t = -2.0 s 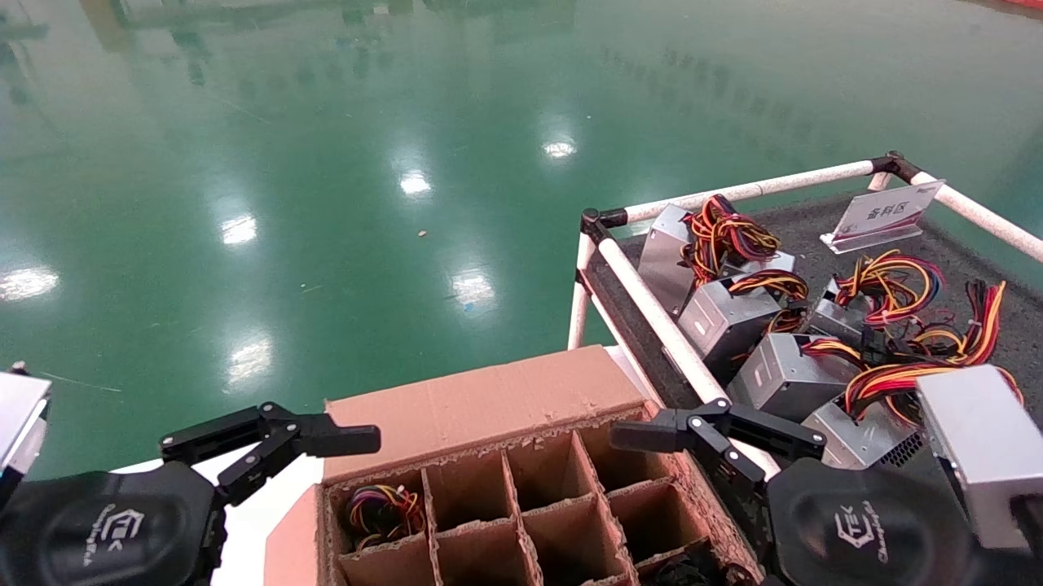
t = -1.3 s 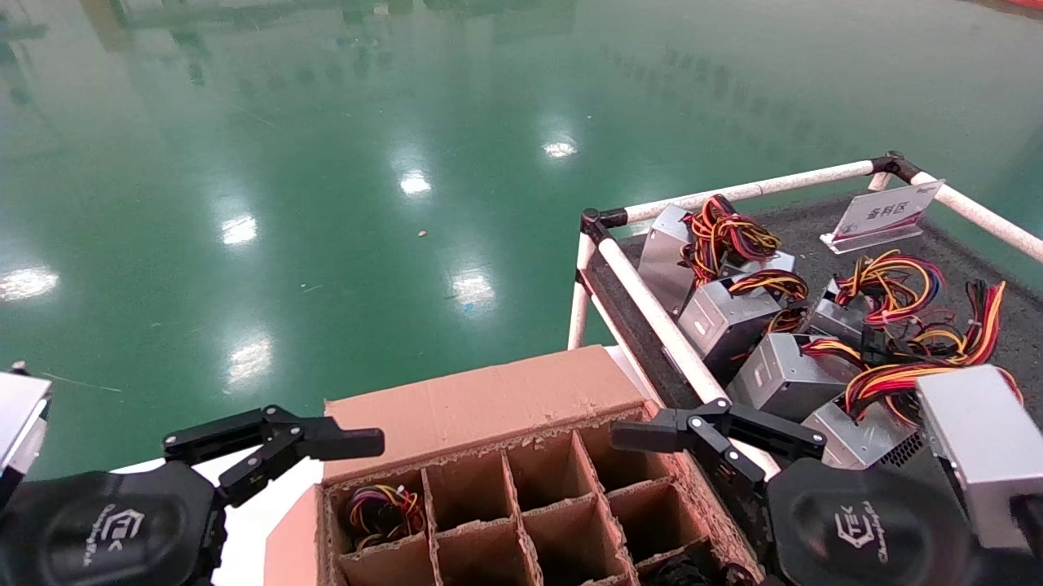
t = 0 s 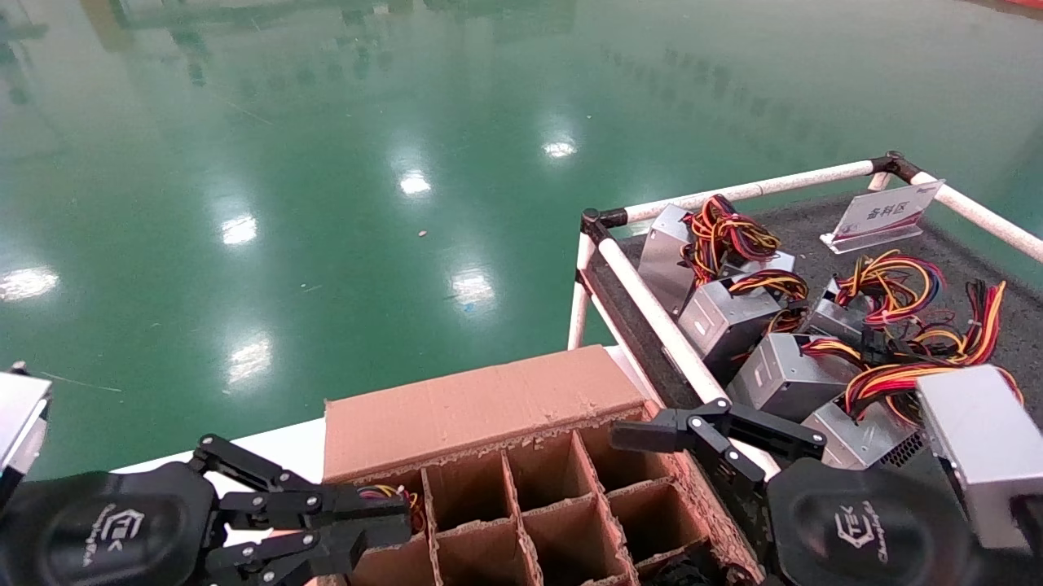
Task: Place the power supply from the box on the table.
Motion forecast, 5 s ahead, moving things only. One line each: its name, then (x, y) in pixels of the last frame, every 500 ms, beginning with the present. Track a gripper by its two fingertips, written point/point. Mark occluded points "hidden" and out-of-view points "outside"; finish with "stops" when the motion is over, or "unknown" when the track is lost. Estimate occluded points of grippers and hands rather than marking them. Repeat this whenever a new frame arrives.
robot's left gripper: (322, 538)/(324, 513) (323, 530)/(324, 521) (322, 541)/(324, 511) (309, 577)/(318, 483) outside/(304, 462) outside/(299, 456) stops
robot's right gripper: outside/(611, 478) outside/(612, 479) outside/(610, 521) outside/(526, 584) outside/(436, 535) outside/(409, 508) (355, 582)/(391, 507) (355, 562)/(380, 511) (365, 551)/(375, 532) (364, 544)/(369, 535) (359, 471)/(363, 467)

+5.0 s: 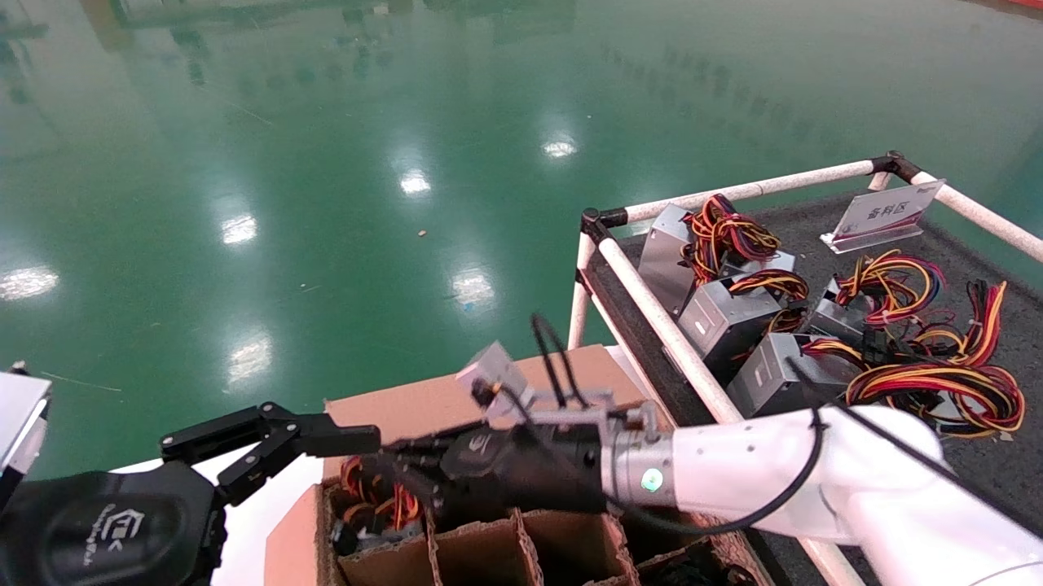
silver power supply with colored cables: (381, 519) (383, 407) (621, 90) (829, 73) (862, 128) (829, 181) (793, 226) (751, 239) stops
robot's right gripper: (359, 471)/(363, 467) (402, 275)/(406, 273) outside outside outside/(953, 0) (905, 84)/(909, 85) (820, 133)/(824, 134) (778, 169)/(781, 170) (770, 189)/(774, 190) (783, 194)/(795, 196) (812, 178)/(845, 183)

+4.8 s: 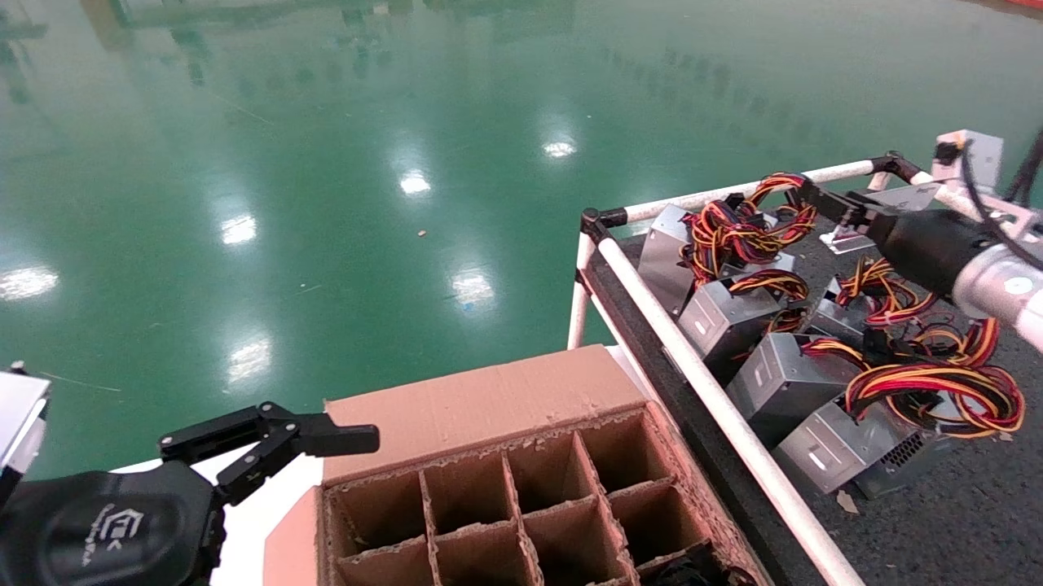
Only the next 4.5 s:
robot's right gripper: (803, 192)/(827, 195) (811, 153)/(857, 158) (774, 145)/(827, 142) (719, 185)/(766, 163) (652, 311)/(687, 253) outside/(616, 451) outside/(607, 505) outside/(610, 485) outside/(611, 480) outside/(611, 478)

